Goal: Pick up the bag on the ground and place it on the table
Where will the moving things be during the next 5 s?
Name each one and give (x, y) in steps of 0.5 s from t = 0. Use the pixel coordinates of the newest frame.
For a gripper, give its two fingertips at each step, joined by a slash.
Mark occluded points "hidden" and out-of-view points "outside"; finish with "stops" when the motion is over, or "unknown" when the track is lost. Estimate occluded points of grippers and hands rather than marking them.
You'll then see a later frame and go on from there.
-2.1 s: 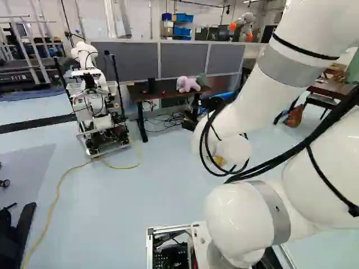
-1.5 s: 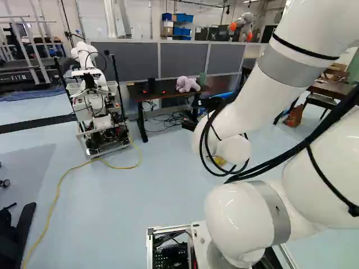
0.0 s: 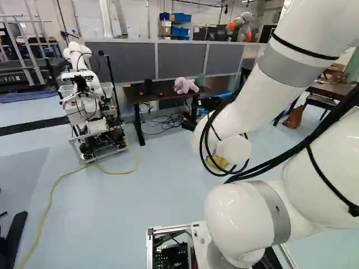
yellow and tan burlap tote bag: (219, 155) (210, 157) (202, 160) (192, 163) (183, 168) (176, 176) (174, 184) (173, 189) (172, 194) (171, 197) (171, 197)
robot's right gripper: (186, 121)/(210, 120) (186, 121)/(210, 120) (186, 121)/(210, 120) (186, 121)/(210, 120) (186, 121)/(210, 120) (186, 121)/(210, 120) (186, 121)/(210, 120) (186, 121)/(210, 120) (185, 118)/(209, 117) (183, 118)/(206, 118) (181, 122)/(202, 122)

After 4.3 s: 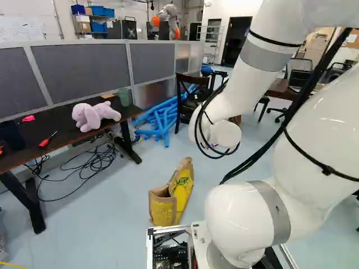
robot's right gripper: (184, 117)/(207, 117) (182, 120)/(204, 120) (180, 125)/(201, 125) (178, 134)/(198, 134) (176, 145)/(195, 145) (175, 155)/(194, 154) (172, 157)/(191, 157) (170, 161)/(189, 162) (170, 164)/(188, 169) (171, 166)/(187, 174) (171, 169)/(187, 177)

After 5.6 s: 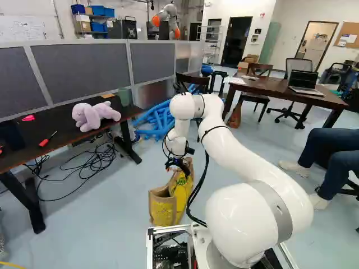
yellow and tan burlap tote bag: (171, 197) (171, 197) (171, 197) (169, 197) (167, 198) (165, 197) (163, 198) (162, 200) (162, 205) (168, 207) (174, 206)
robot's right gripper: (169, 173)/(184, 180) (167, 176)/(182, 183) (165, 180)/(180, 186) (163, 182)/(178, 188) (169, 186)/(172, 188) (169, 186)/(169, 186) (167, 186)/(168, 186) (167, 190)/(167, 190) (168, 194)/(169, 194) (173, 196)/(174, 196) (180, 190)/(181, 190)

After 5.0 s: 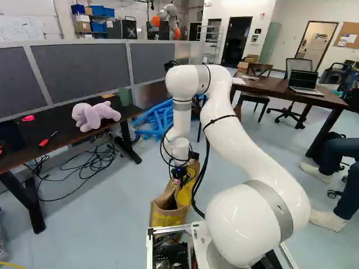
yellow and tan burlap tote bag: (174, 206) (179, 204) (182, 199) (185, 192) (185, 190) (187, 187) (188, 183) (191, 178) (193, 173) (193, 166) (193, 161)
robot's right gripper: (180, 190)/(181, 190) (183, 191)/(184, 191) (189, 185)/(190, 186) (191, 177)/(192, 178) (191, 175)/(192, 175) (193, 173)/(194, 173) (194, 168)/(195, 168) (196, 162)/(197, 163) (198, 156)/(199, 156) (199, 149)/(199, 149) (199, 144)/(200, 145)

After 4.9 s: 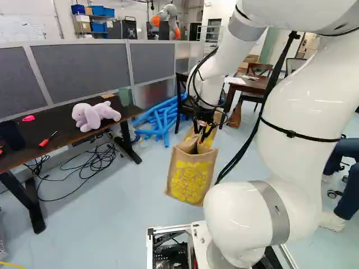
yellow and tan burlap tote bag: (193, 161) (193, 155) (192, 149) (189, 144) (185, 138) (180, 132) (178, 128) (175, 124) (174, 121) stops
robot's right gripper: (199, 145)/(200, 145) (198, 140)/(199, 140) (197, 132)/(197, 132) (192, 126)/(193, 126) (188, 120)/(188, 120) (183, 113)/(184, 113) (178, 106)/(179, 106) (175, 101)/(176, 101) stops

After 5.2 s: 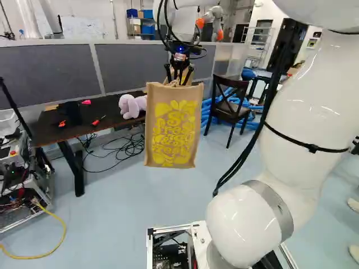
yellow and tan burlap tote bag: (174, 121) (173, 121) (176, 122) (175, 122) (174, 122) (174, 120) (177, 115) (180, 108) (183, 98) (186, 90) (186, 89)
robot's right gripper: (175, 101)/(176, 101) (175, 101)/(176, 101) (175, 101)/(176, 101) (175, 101)/(176, 101) (175, 101)/(176, 101) (175, 101)/(176, 101) (176, 95)/(177, 95) (179, 89)/(180, 89) (184, 80)/(185, 80) (186, 75)/(187, 75) (186, 75)/(187, 75)

